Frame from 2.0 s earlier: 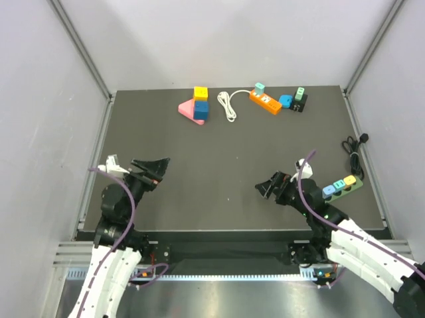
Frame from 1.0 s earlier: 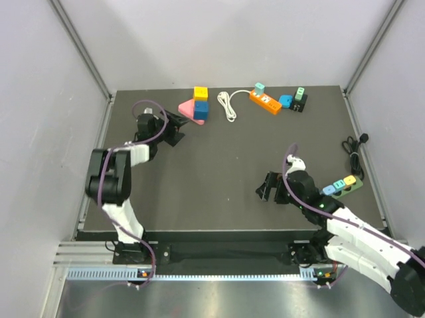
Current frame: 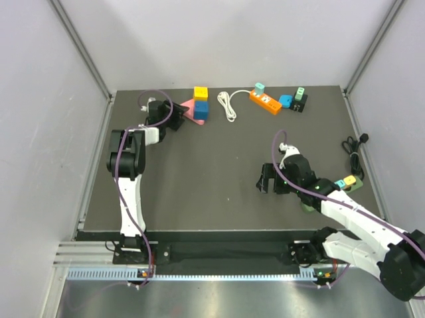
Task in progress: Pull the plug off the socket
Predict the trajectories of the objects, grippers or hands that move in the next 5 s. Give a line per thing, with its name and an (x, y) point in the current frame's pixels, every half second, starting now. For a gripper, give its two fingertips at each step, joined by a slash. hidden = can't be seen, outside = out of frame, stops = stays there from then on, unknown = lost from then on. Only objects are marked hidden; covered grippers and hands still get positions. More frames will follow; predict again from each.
pink triangular socket: (193, 111) (193, 111) (193, 116) (193, 147) (193, 173) (193, 183) (193, 188) stops
yellow cube plug: (201, 94) (201, 94) (201, 100) (202, 131) (204, 156) (204, 166) (204, 172) (204, 172) (203, 172) (205, 173) (207, 174)
blue cube plug: (201, 110) (201, 110) (201, 116) (202, 148) (204, 175) (204, 187) (205, 192) stops
robot's left gripper: (183, 120)/(187, 108) (186, 115)/(189, 108) (186, 120)/(188, 114) (186, 149)/(188, 144) (187, 177)/(189, 172) (187, 189)/(190, 185) stops
robot's right gripper: (258, 184)/(279, 183) (257, 179)/(278, 179) (255, 184)/(276, 185) (241, 176)/(261, 175) (218, 163)/(238, 163) (207, 169)/(229, 168) (197, 176)/(217, 174) (196, 171)/(214, 170) (196, 171)/(210, 170) (196, 171)/(209, 171) (202, 171)/(214, 171)

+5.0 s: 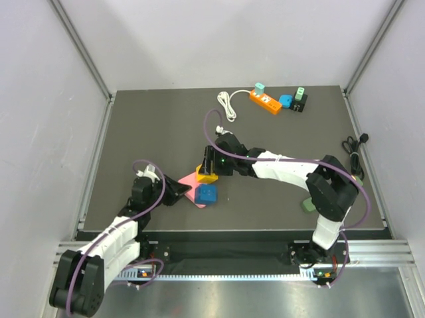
pink triangular socket: (194, 188) (194, 187) (194, 186) (198, 186) (194, 184) (185, 181) (187, 183) (193, 188) stops
yellow cube plug: (207, 174) (206, 171) (205, 170) (208, 171) (207, 169) (215, 170) (235, 147) (228, 160) (233, 156) (243, 154) (243, 154)
blue cube plug: (206, 194) (206, 193) (206, 192) (209, 192) (206, 191) (197, 186) (199, 189) (204, 195) stops
robot's left gripper: (185, 192)/(189, 188) (185, 191)/(189, 187) (185, 192)/(188, 187) (188, 192)/(192, 187) (183, 191)/(187, 186) (174, 187)/(178, 183) (178, 189)/(182, 185) (183, 193)/(188, 189) stops
robot's right gripper: (202, 171)/(214, 171) (199, 170)/(212, 169) (198, 170)/(210, 169) (201, 170)/(214, 168) (201, 171)/(213, 169) (209, 170)/(221, 168) (231, 147)/(241, 148) (224, 159)/(234, 160) (232, 151)/(252, 149) (228, 178)/(247, 173) (200, 204)/(219, 197)

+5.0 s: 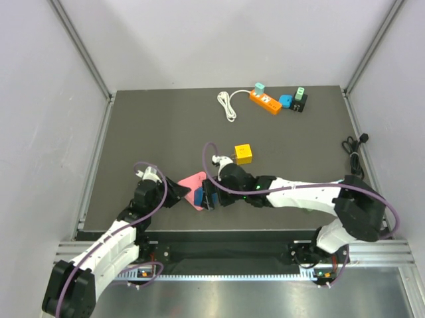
blue cube plug: (205, 196) (205, 196) (204, 197) (204, 198) (206, 199) (207, 197) (211, 194) (209, 194) (212, 193) (209, 193) (232, 189)
robot's right gripper: (201, 204)/(220, 196) (195, 194)/(216, 191) (197, 198)/(213, 196) (197, 197)/(211, 197) (200, 199)/(213, 198) (202, 197)/(215, 195) (207, 193)/(219, 193) (205, 195)/(217, 193) (209, 192)/(220, 193) (205, 193)/(217, 192) (228, 188)/(240, 188)

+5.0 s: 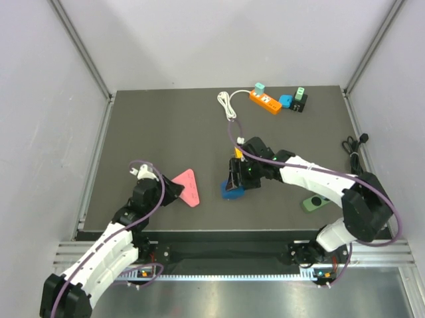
blue cube plug: (232, 189) (272, 155) (268, 152) (264, 145) stops
green power strip with small plugs: (333, 193) (333, 193) (333, 193) (333, 193) (333, 193) (333, 193) (333, 193) (333, 193) (321, 193) (308, 193) (302, 194)
robot's left gripper: (177, 191)/(182, 188) (172, 199)/(184, 192) (169, 190)/(184, 183) (193, 189)/(205, 185) (205, 191)/(215, 190) (208, 192)/(218, 192) (208, 193)/(218, 192) (208, 193)/(218, 193) (208, 194)/(218, 193) (209, 195)/(219, 194) (220, 203)/(232, 205)
robot's right gripper: (228, 188)/(240, 188) (267, 154)/(278, 159) (265, 150)/(274, 155) (262, 142)/(275, 148) (284, 148)/(304, 157) (309, 180)/(328, 196) (309, 188)/(324, 203) (314, 196)/(321, 202) (309, 196)/(316, 200) (287, 198)/(294, 200) (239, 189)/(255, 194)

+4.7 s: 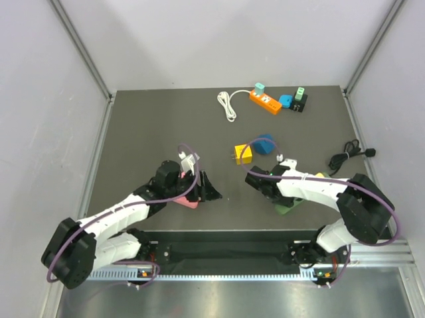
robot's left gripper: (212, 197)/(222, 196) (227, 204)/(240, 209) (260, 204)/(273, 216) (272, 200)/(284, 214) (276, 203)/(283, 212) (275, 202)/(283, 212) (275, 203)/(283, 212) (278, 203)/(286, 212) (285, 201)/(293, 210) (279, 205)/(287, 214) (273, 204)/(284, 218)
robot's right gripper: (280, 199)/(288, 201) (238, 180)/(258, 186) (298, 165)/(321, 176) (303, 173)/(324, 187) (308, 171)/(322, 183) (307, 170)/(318, 181) (309, 175)/(316, 182) (311, 177)/(316, 180) (317, 172)/(321, 176) (313, 180)/(317, 183) (303, 176)/(324, 190)

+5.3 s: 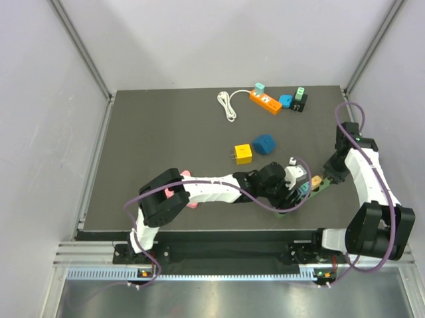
robot's left gripper: (285, 196)/(294, 209) (289, 194)/(298, 207) (292, 195)/(296, 201) (291, 194)/(296, 200) (292, 194)/(296, 200) (291, 195)/(295, 201) stops
robot's right gripper: (327, 179)/(331, 182) (327, 181)/(327, 181) (323, 187)/(323, 187) (323, 188)/(323, 188) (324, 189)/(324, 189) (325, 191)/(325, 191) (325, 193)/(326, 194) (323, 182)/(328, 186) (322, 185)/(324, 187) (319, 184)/(322, 186) (319, 183)/(321, 184)

